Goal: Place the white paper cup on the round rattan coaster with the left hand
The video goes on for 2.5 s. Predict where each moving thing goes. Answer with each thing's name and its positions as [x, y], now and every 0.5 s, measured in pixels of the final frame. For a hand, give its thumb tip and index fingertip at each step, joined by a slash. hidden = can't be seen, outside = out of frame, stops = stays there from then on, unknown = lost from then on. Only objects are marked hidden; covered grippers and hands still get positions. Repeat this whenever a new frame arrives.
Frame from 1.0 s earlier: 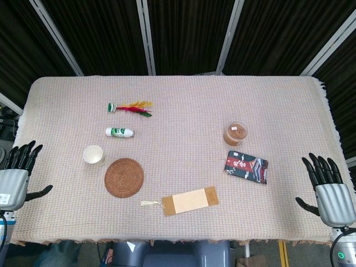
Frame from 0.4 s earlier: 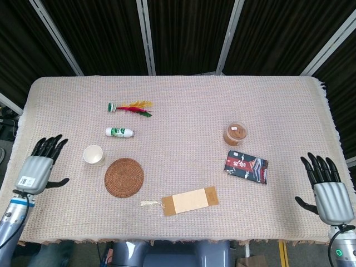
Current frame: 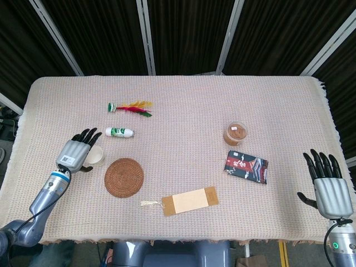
white paper cup: [94, 155] [95, 156] [98, 154] [117, 169] [122, 173] [122, 173]
left robot hand: [92, 168]/[101, 133] [96, 166]/[101, 147] [101, 164]/[105, 146] [115, 179]/[124, 160] [115, 182]/[126, 155] [100, 175]/[108, 136]

